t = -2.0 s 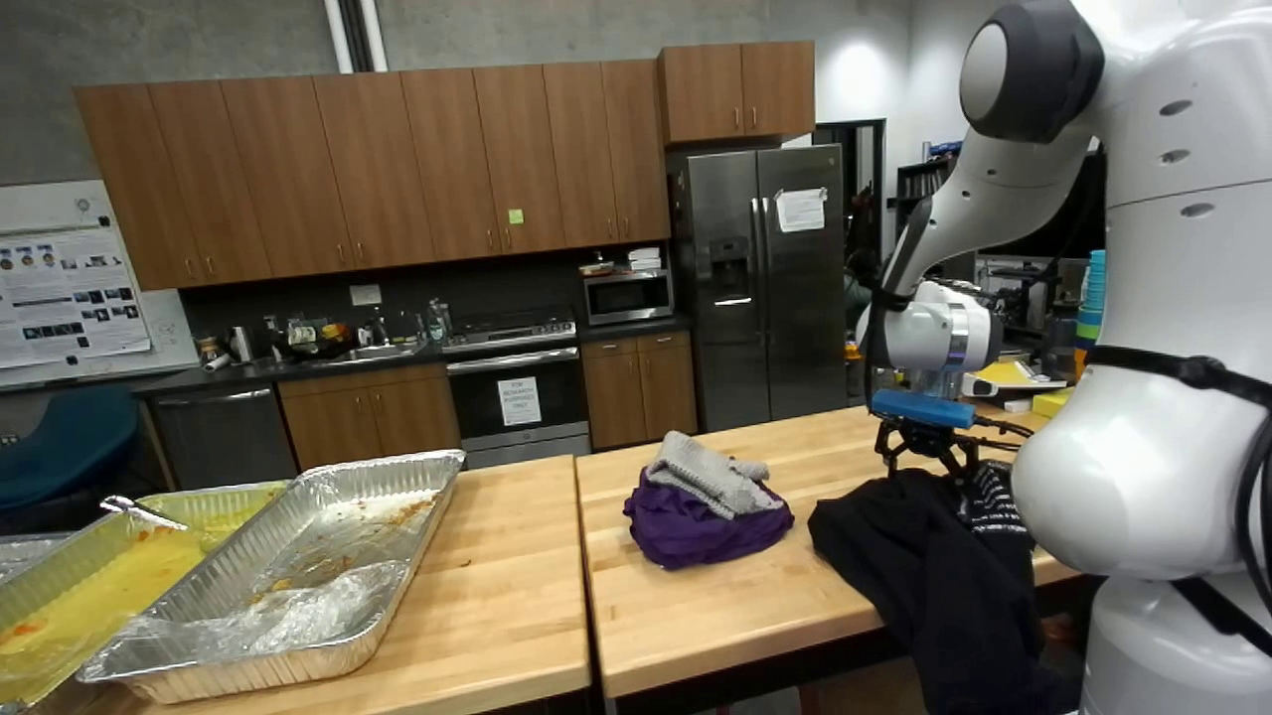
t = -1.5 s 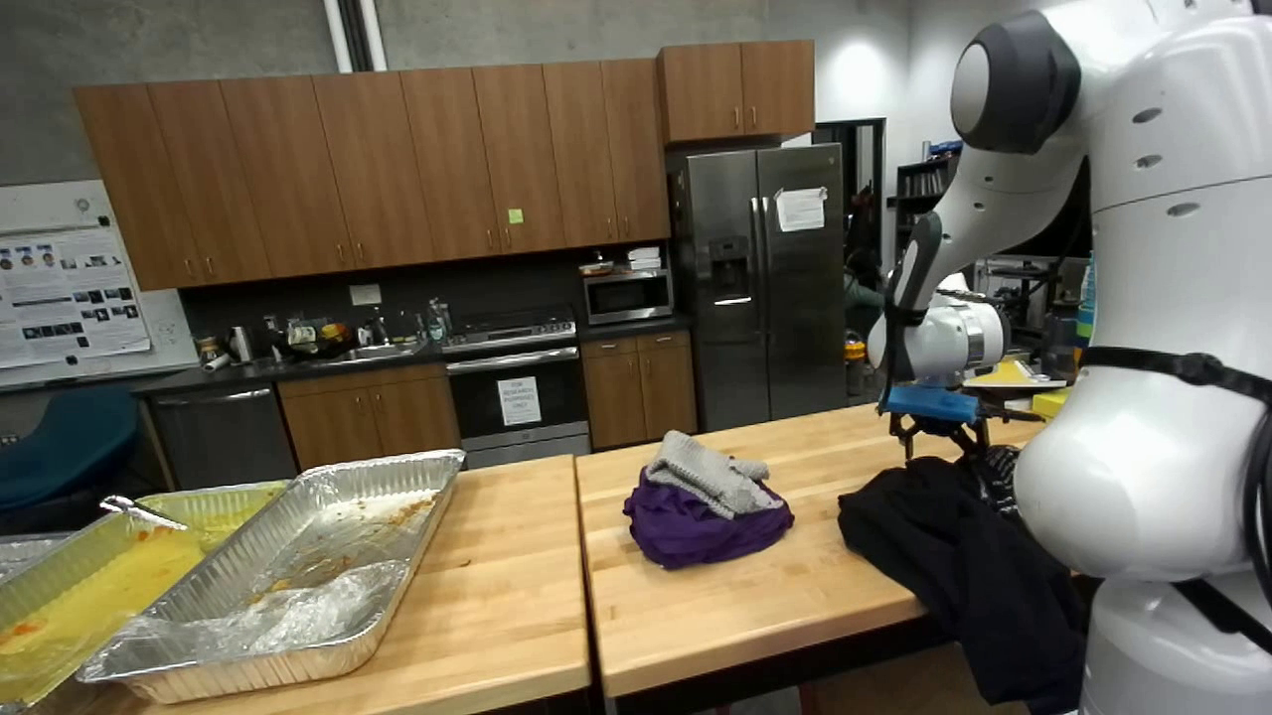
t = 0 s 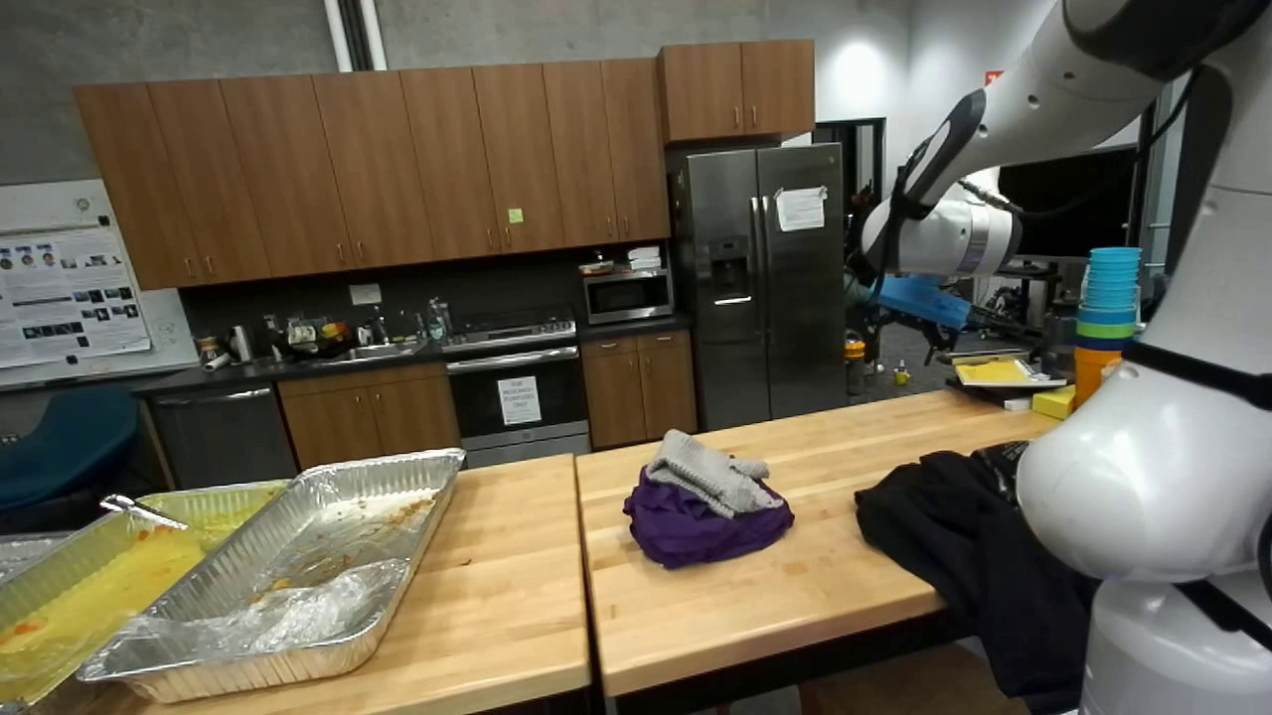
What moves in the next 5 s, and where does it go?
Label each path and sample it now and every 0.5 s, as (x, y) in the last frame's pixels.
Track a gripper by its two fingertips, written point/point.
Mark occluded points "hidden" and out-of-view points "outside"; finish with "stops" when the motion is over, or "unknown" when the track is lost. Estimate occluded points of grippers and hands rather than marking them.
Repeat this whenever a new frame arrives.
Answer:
gripper: (925, 366)/(876, 348) (928, 359)/(874, 341) (929, 393)/(870, 378) (955, 431)/(891, 420) (996, 455)/(927, 448) (1028, 487)/(955, 482) (1025, 501)/(955, 494) (1000, 494)/(935, 484) (992, 507)/(929, 495) (988, 501)/(927, 489) (975, 465)/(918, 456)

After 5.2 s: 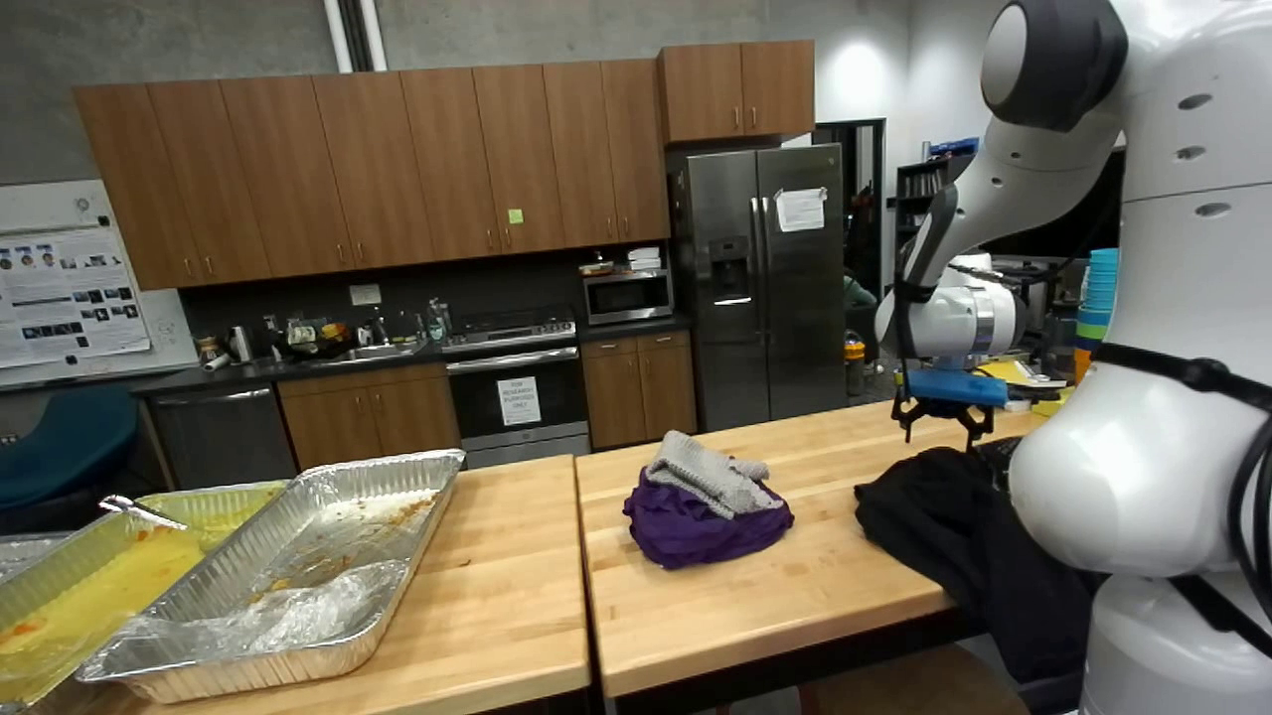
black shirt with white print: (990, 538) (990, 538) (990, 538) (990, 538) (990, 538) (989, 538) (982, 535) (975, 533) (960, 524) (955, 514) (966, 503)
gripper: (965, 451)/(910, 443) (955, 426)/(900, 419) (986, 418)/(924, 414) (1008, 445)/(941, 443) (1042, 469)/(972, 469) (1078, 480)/(1005, 480) (1050, 512)/(982, 498) (1012, 515)/(953, 491) (976, 496)/(923, 471) (968, 483)/(917, 459) (987, 477)/(936, 454)

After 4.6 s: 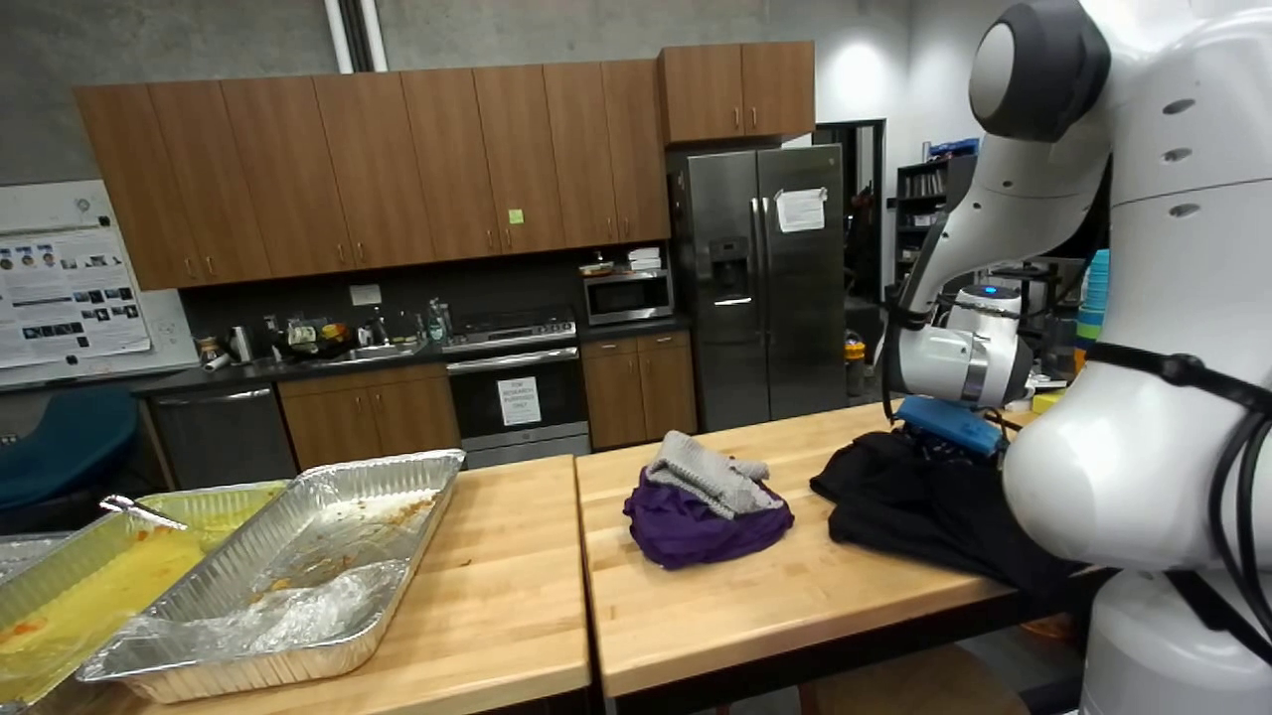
black shirt with white print: (954, 512) (969, 501) (979, 493) (989, 484) (993, 480) (990, 476) stops
gripper: (970, 481)/(919, 458) (994, 475)/(942, 453) (1023, 463)/(969, 443) (1040, 456)/(986, 439) (1030, 433)/(978, 417) (990, 414)/(943, 397) (975, 403)/(928, 384) (979, 387)/(930, 366) (977, 398)/(926, 373) (985, 406)/(932, 381) (993, 421)/(943, 393)

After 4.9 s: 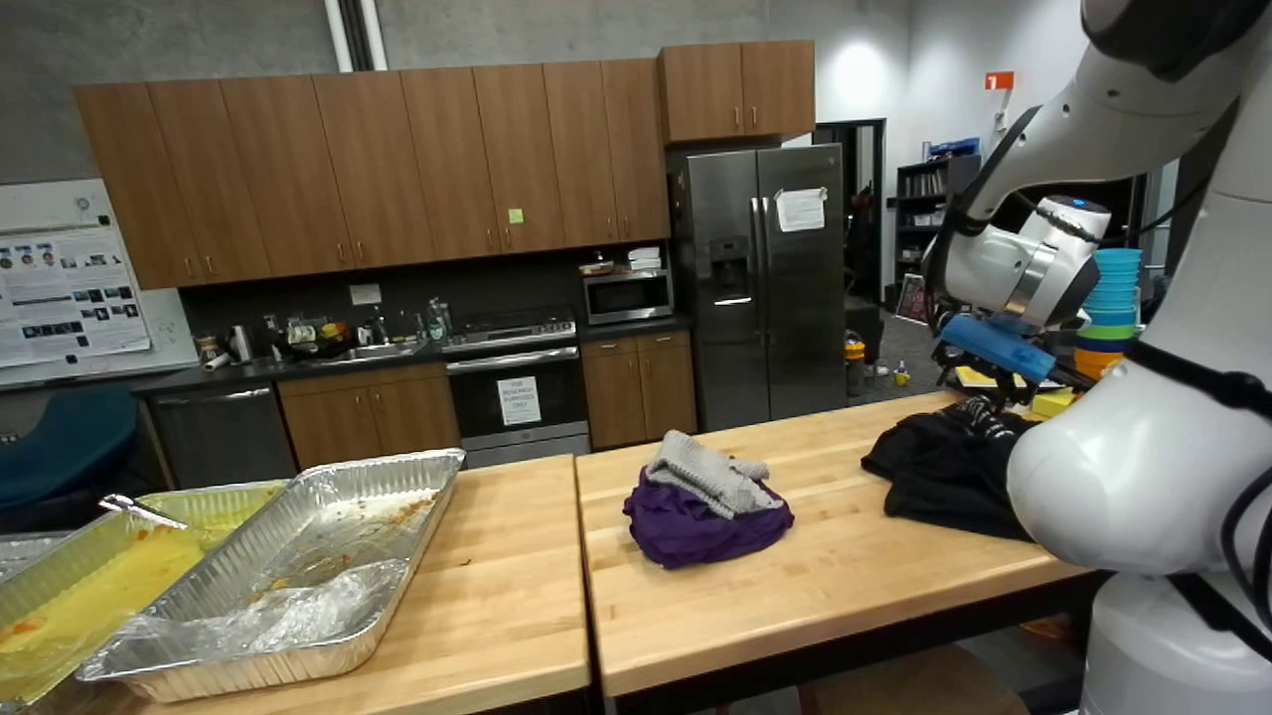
black shirt with white print: (982, 473) (982, 473) (982, 473) (981, 473) (978, 475) (972, 474) (967, 473) (963, 472) (961, 468) (954, 452) (926, 416)
gripper: (993, 414)/(941, 388) (992, 434)/(949, 404) (1000, 446)/(969, 418) (985, 449)/(963, 424) (960, 456)/(939, 434) (947, 475)/(923, 455) (937, 471)/(915, 455) (929, 464)/(918, 456) (927, 461)/(919, 456) (925, 420)/(916, 414) (909, 359)/(899, 353)

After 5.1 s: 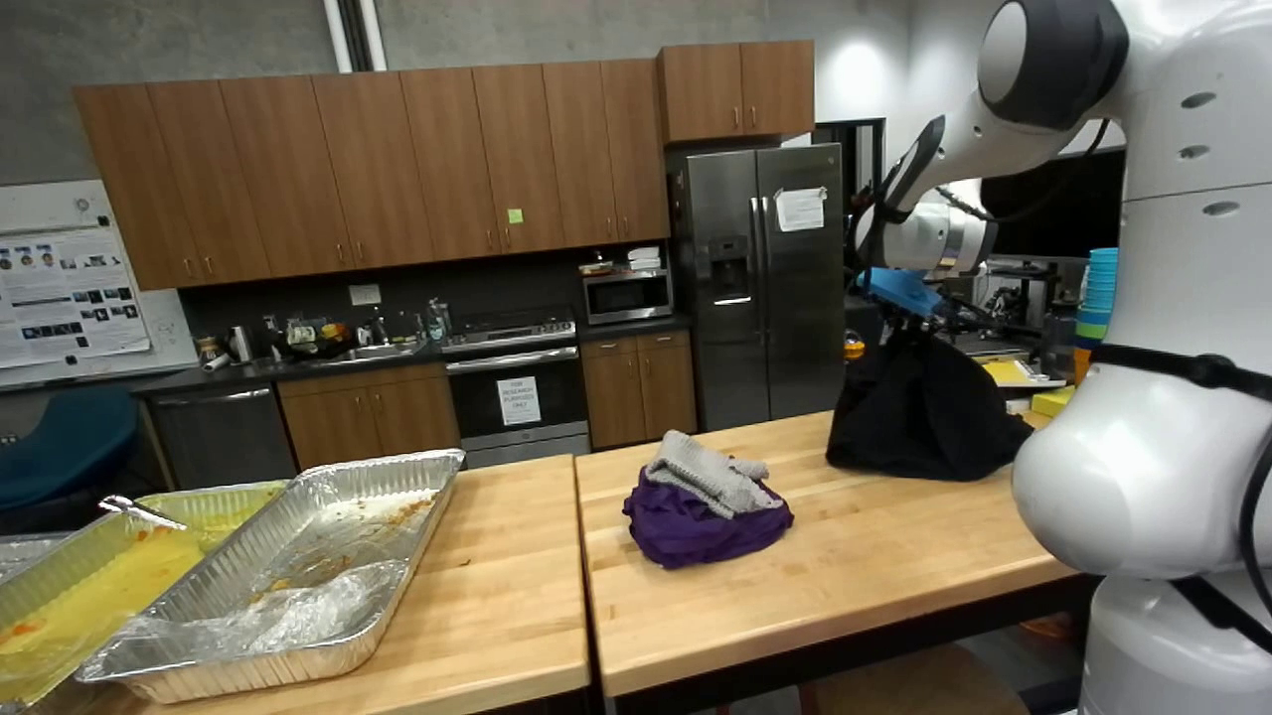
black shirt with white print: (922, 411) (866, 394) (802, 383) (736, 373) (683, 364) (709, 371) (735, 378) (738, 387) (728, 393) (718, 393) (715, 450)
gripper: (904, 353)/(894, 348) (865, 331)/(854, 325) (834, 318)/(822, 313) (723, 302)/(712, 298) (681, 297)/(669, 294) (678, 297)/(666, 295) (749, 297)/(737, 295) (742, 308)/(729, 307) (725, 317)/(713, 317) (715, 314)/(704, 314) (703, 320)/(689, 320)

